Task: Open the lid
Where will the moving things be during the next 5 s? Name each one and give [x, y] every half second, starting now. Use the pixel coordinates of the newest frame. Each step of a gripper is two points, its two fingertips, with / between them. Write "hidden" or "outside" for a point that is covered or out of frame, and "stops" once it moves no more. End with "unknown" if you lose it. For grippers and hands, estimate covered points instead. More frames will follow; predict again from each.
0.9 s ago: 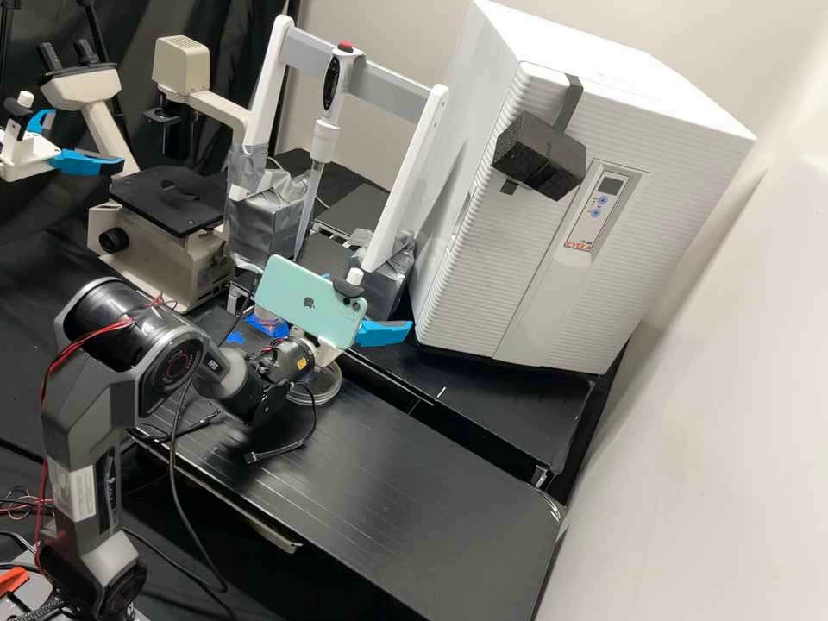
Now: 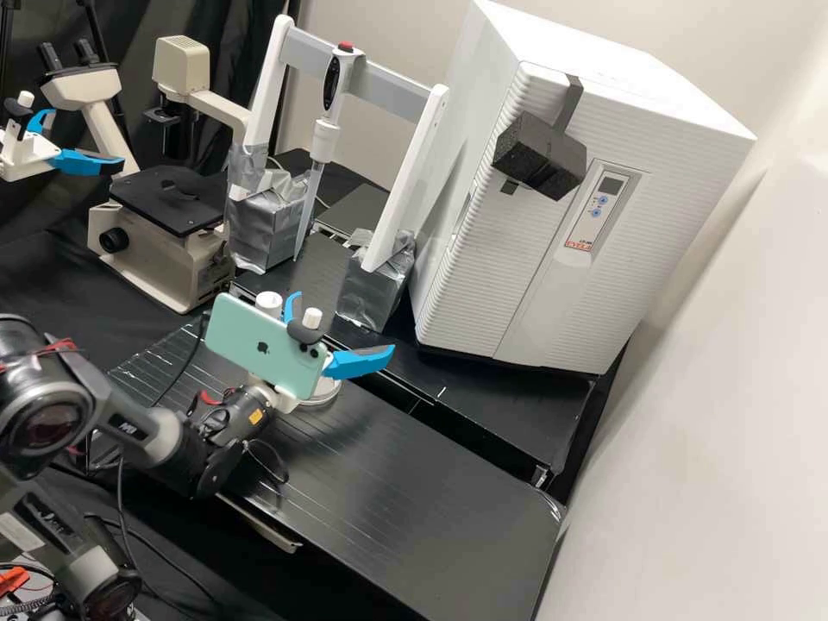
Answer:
right gripper: [301, 294]/[395, 347] [278, 306]/[376, 355] [261, 320]/[361, 365] [263, 331]/[362, 376] [274, 336]/[370, 384] [275, 335]/[371, 384] [265, 331]/[364, 378] [254, 329]/[355, 374] [252, 330]/[354, 372] [263, 334]/[362, 379] [269, 337]/[367, 387]

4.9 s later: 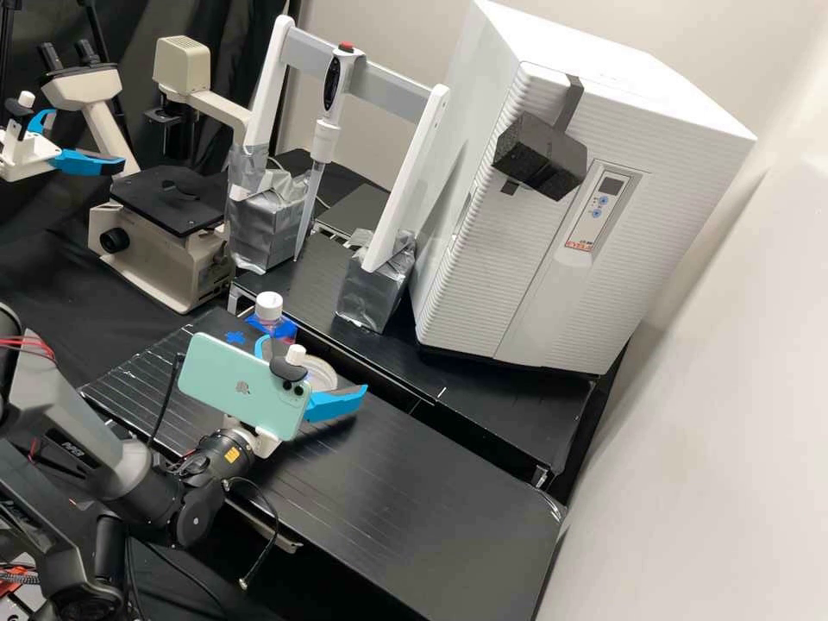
clear petri dish lid: [308, 375] [308, 375] [308, 375] [307, 375] [306, 374] [309, 372] [321, 369] [349, 379] [377, 401] [388, 415] [393, 423]
right gripper: [269, 336]/[367, 386] [268, 342]/[366, 391] [269, 342]/[362, 387] [273, 341]/[355, 380] [275, 339]/[349, 374] [280, 338]/[353, 373] [295, 334]/[366, 373] [327, 342]/[393, 389] [360, 362]/[421, 415] [373, 376]/[432, 429] [379, 383]/[436, 437]

